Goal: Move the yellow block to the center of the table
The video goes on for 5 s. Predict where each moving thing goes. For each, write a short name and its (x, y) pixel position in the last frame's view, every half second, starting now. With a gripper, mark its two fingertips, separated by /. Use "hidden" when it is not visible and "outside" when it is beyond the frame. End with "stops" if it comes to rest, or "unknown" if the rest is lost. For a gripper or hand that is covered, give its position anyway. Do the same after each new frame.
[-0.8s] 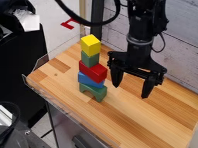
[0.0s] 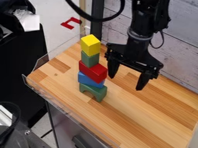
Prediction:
yellow cube block: (91, 45) (91, 45) (91, 45) (91, 45) (91, 45) (90, 45) (90, 45) (89, 44) (87, 40) (117, 69) (134, 97)
black robot gripper: (111, 78)/(138, 90) (106, 53)/(135, 63) (90, 37)/(119, 45) (81, 26)/(106, 34) (76, 25)/(100, 33) (77, 37)/(99, 46) (79, 46)/(98, 54) (81, 48)/(97, 55) (79, 44)/(96, 51) (107, 72)/(127, 81) (122, 100)/(143, 108)

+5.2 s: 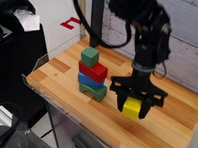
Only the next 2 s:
yellow cube block: (132, 108) (136, 118) (138, 121) (136, 121) (136, 121)
black robot gripper: (121, 111)/(141, 118) (126, 121)/(145, 128) (126, 121)/(145, 130) (120, 115)/(144, 127) (123, 103)/(149, 116)

